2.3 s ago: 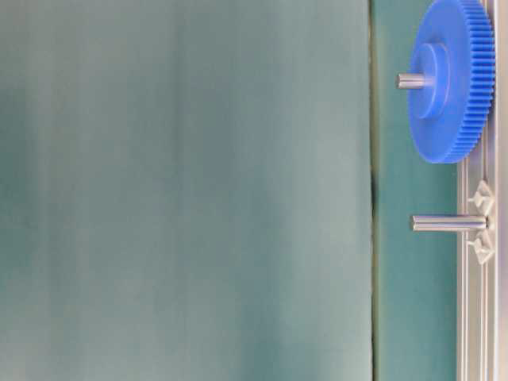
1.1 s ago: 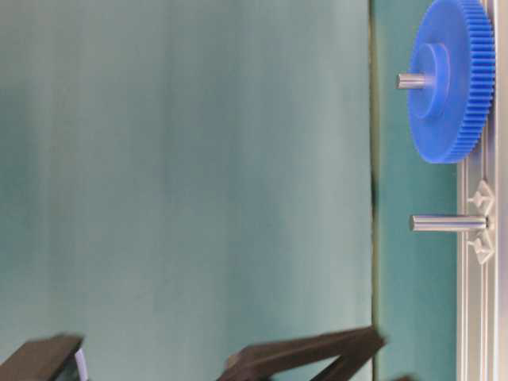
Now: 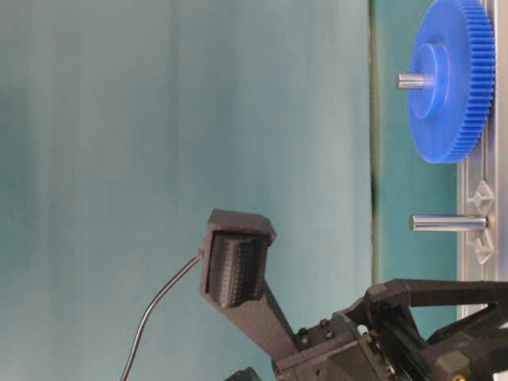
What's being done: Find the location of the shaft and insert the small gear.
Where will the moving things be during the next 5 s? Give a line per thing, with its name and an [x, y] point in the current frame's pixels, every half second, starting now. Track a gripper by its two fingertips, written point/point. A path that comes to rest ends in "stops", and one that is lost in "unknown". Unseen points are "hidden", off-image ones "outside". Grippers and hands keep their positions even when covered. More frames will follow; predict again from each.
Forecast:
small blue gear: hidden hidden hidden hidden hidden hidden hidden [389, 229] [407, 228] [409, 222] [408, 222]
black robot gripper: outside outside outside outside outside outside outside [383, 231]/[367, 225] [404, 227]/[387, 222] [407, 218]/[390, 214] [405, 218]/[389, 213]

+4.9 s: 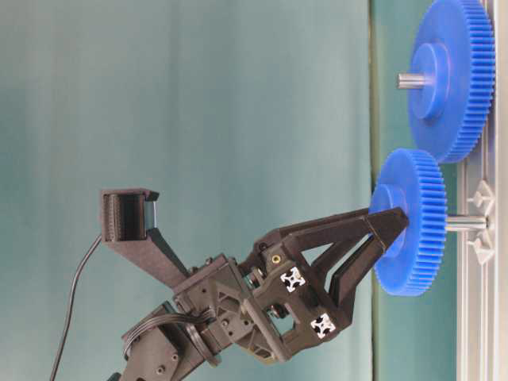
small blue gear: [408, 222] [408, 223] [408, 223] [408, 223] [406, 223] [407, 223] [409, 223] [421, 223] [468, 223] stops
black robot gripper: [406, 217]/[389, 213] [403, 218]/[387, 213] [333, 207]/[327, 202] [348, 224]/[343, 219] [370, 217]/[366, 210] [362, 231]/[358, 224] [373, 221]/[368, 215] [340, 221]/[336, 215] [331, 210]/[326, 206] [244, 249]/[237, 241] [230, 292]/[221, 283]

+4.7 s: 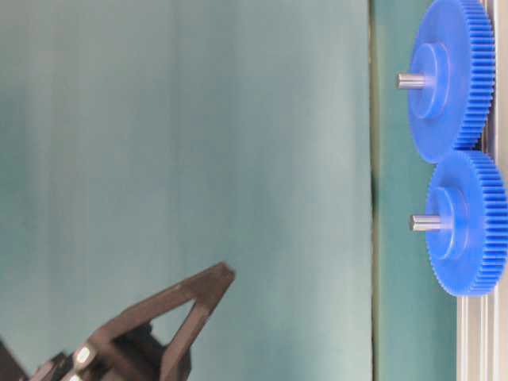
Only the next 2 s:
black robot gripper: [233, 275]/[225, 266] [229, 303]/[218, 294] [231, 305]/[220, 295] [234, 308]/[223, 297] [237, 310]/[226, 298]

